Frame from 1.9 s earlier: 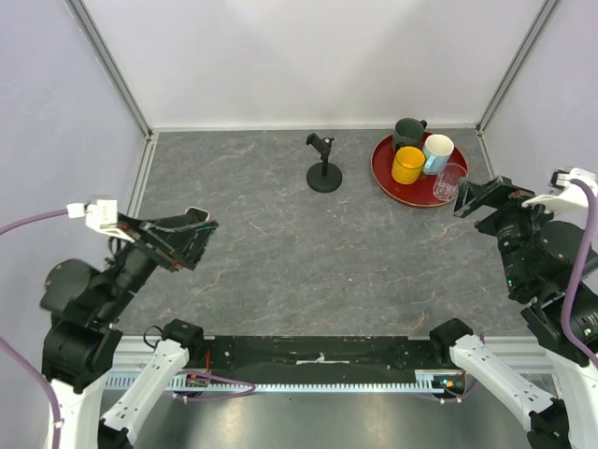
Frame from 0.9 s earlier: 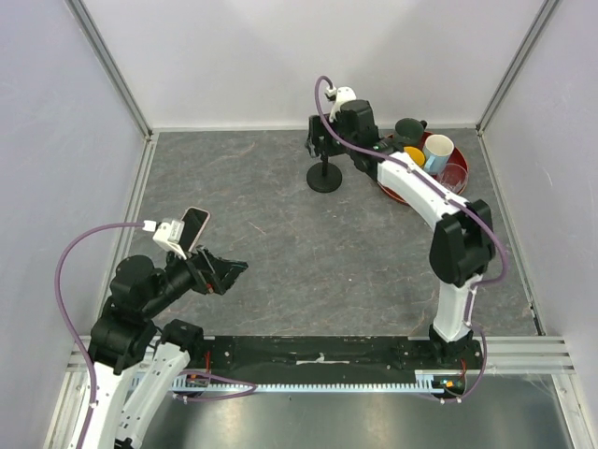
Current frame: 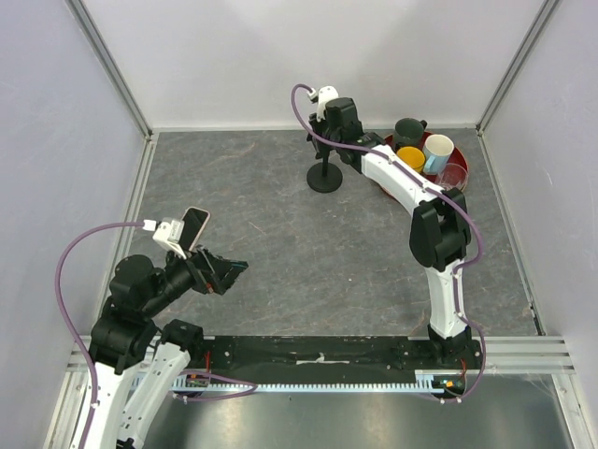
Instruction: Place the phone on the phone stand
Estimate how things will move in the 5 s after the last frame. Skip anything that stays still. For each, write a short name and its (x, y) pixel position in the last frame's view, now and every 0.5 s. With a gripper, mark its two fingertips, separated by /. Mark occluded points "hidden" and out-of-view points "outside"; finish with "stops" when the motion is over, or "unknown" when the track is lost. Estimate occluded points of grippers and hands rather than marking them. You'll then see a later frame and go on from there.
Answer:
black phone stand: (323, 165) (336, 197) (335, 233) (336, 237) (336, 239) (336, 239) (336, 239) (337, 232) stops
robot's left gripper: (224, 257)/(246, 261) (226, 257)/(248, 261) (228, 257)/(250, 262) (232, 256)/(253, 259) (234, 218)/(255, 205) (302, 204)/(322, 199) (320, 222)/(335, 220) (325, 236)/(332, 234) (322, 233)/(334, 229) (328, 227)/(339, 220) (332, 224)/(337, 220)
robot's right gripper: (317, 140)/(322, 137) (324, 174)/(327, 171) (324, 213)/(326, 208) (328, 214)/(348, 193) (339, 224)/(361, 214) (326, 248)/(347, 242) (327, 241)/(339, 242) (345, 227)/(353, 232) (348, 222)/(355, 231) (349, 214)/(352, 225) (348, 218)/(350, 225)

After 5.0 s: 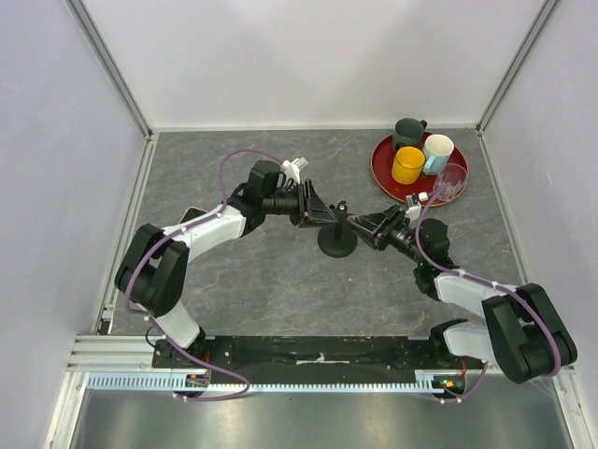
robot's left gripper: (332, 223)/(337, 220) (332, 223)/(338, 220) (333, 224)/(338, 221) (335, 223)/(340, 220) (320, 235)/(336, 225) (284, 230)/(302, 223) (280, 247)/(296, 241) (278, 251)/(293, 248) (276, 254)/(291, 251) (245, 230)/(270, 225) (178, 227)/(205, 213)
robot's right gripper: (348, 219)/(349, 225) (349, 219)/(350, 224) (349, 218)/(350, 224) (351, 214)/(353, 220) (348, 211)/(353, 222) (347, 213)/(360, 218) (346, 211)/(349, 215) (346, 211)/(347, 216) (346, 211)/(346, 217) (346, 211)/(347, 222) (359, 223)/(373, 224)

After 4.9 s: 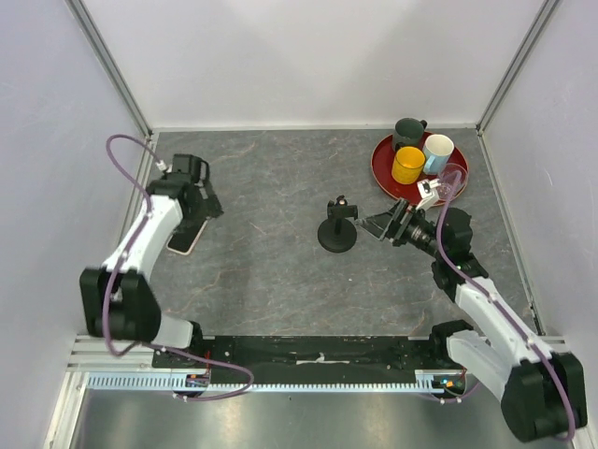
phone in pale pink case: (189, 230) (189, 230) (192, 232) (218, 237) (219, 237) (219, 237) (219, 237) (219, 237) (220, 235) (228, 213) (264, 219)
robot's left gripper: (184, 228)/(213, 216) (161, 214)/(182, 197) (176, 219)/(192, 199) (213, 250)/(231, 229) (201, 245)/(225, 228) (205, 243)/(229, 228) (207, 245)/(230, 229) (210, 244)/(230, 230) (211, 243)/(228, 231) (217, 212)/(235, 201) (259, 219)/(277, 221)
robot's right gripper: (357, 222)/(370, 224) (361, 236)/(378, 234) (362, 240)/(379, 236) (362, 240)/(379, 237) (362, 240)/(379, 237) (362, 241)/(379, 238) (362, 241)/(379, 238) (363, 242)/(380, 239) (369, 237)/(390, 233) (371, 238)/(393, 232) (336, 211)/(355, 203)

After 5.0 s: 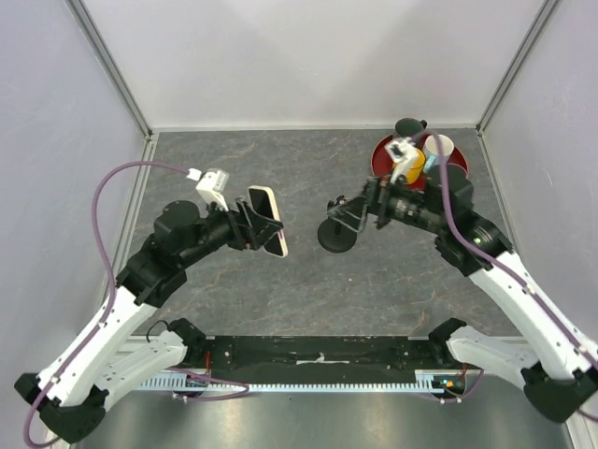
black phone stand: (337, 225) (337, 225) (337, 225) (337, 225) (337, 225) (337, 225) (337, 225) (337, 225) (337, 225) (337, 225) (331, 241)
phone in pale pink case: (268, 222) (284, 234) (295, 242) (327, 248) (327, 258) (324, 267) (331, 267) (384, 240) (415, 232) (401, 238) (367, 256)
robot's left gripper: (262, 220)/(280, 223) (279, 231)/(300, 239) (279, 236)/(301, 245) (293, 257)/(308, 272) (322, 267)/(326, 276) (322, 283)/(322, 284) (322, 286)/(322, 287) (310, 235)/(324, 242) (319, 221)/(330, 223) (329, 214)/(333, 215) (325, 226)/(325, 226)
robot's right gripper: (331, 210)/(351, 202) (279, 208)/(296, 202) (286, 217)/(288, 216) (326, 224)/(327, 223) (327, 236)/(327, 234) (328, 248)/(332, 228) (329, 254)/(329, 248) (373, 232)/(375, 231) (424, 220)/(427, 220) (413, 225)/(415, 224) (367, 242)/(369, 241)

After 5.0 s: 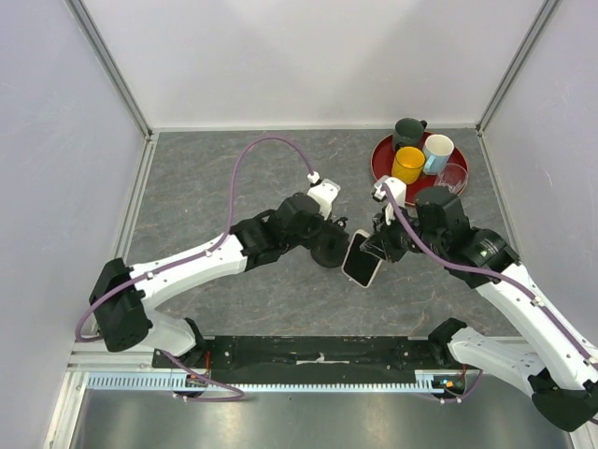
black phone stand: (330, 243) (330, 265) (327, 267) (327, 273) (325, 271) (321, 257) (321, 255) (333, 247) (339, 246) stops
phone in pale pink case: (363, 258) (326, 255) (316, 257) (309, 259) (309, 262) (317, 256) (320, 252) (329, 235) (332, 232) (339, 233) (345, 232)
robot's left gripper: (323, 228)/(323, 228) (321, 246)/(321, 246) (316, 246)/(316, 246) (316, 251)/(316, 251) (312, 246)/(312, 246) (303, 234)/(303, 234) (291, 242)/(291, 242) (275, 246)/(275, 246) (272, 250)/(290, 251) (294, 244)/(309, 246) (318, 225)/(332, 231)
robot's right gripper: (363, 244)/(364, 243) (327, 246)/(327, 243) (313, 248)/(312, 246) (305, 253)/(305, 250) (309, 254)/(309, 251) (324, 233)/(326, 231) (313, 236)/(315, 235) (329, 218)/(331, 217) (334, 223)/(347, 218) (350, 235)/(368, 228) (357, 230)/(382, 219)

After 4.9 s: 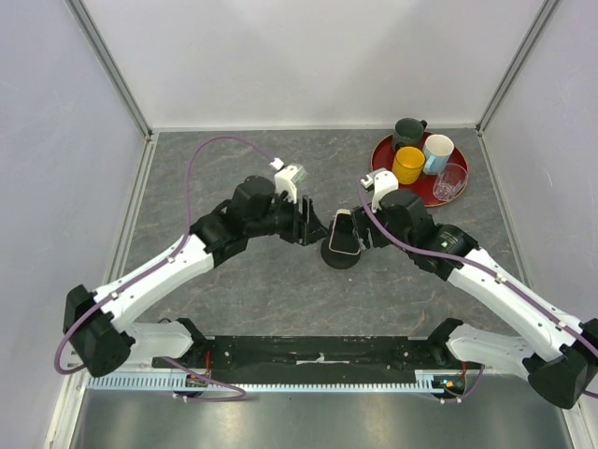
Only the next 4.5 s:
black phone stand: (341, 244) (342, 244) (342, 244) (342, 244) (342, 244) (340, 236) (324, 169) (321, 166) (323, 173) (323, 173)
phone in pale pink case: (345, 232) (347, 233) (349, 233) (349, 233) (351, 233) (347, 215) (328, 151) (323, 145) (327, 155) (327, 156)
robot's left gripper: (316, 228)/(329, 233) (333, 217)/(344, 225) (342, 211)/(348, 222) (348, 217)/(350, 226) (351, 221)/(352, 223) (347, 202)/(347, 203) (328, 135)/(329, 136) (323, 127)/(323, 128) (328, 123)/(328, 135) (309, 115)/(315, 130)
robot's right gripper: (356, 231)/(380, 220) (356, 233)/(383, 218) (363, 243)/(390, 225) (366, 249)/(393, 229) (365, 250)/(392, 230) (367, 238)/(396, 217) (374, 225)/(407, 207) (366, 223)/(398, 204) (368, 224)/(399, 205) (365, 226)/(396, 211)

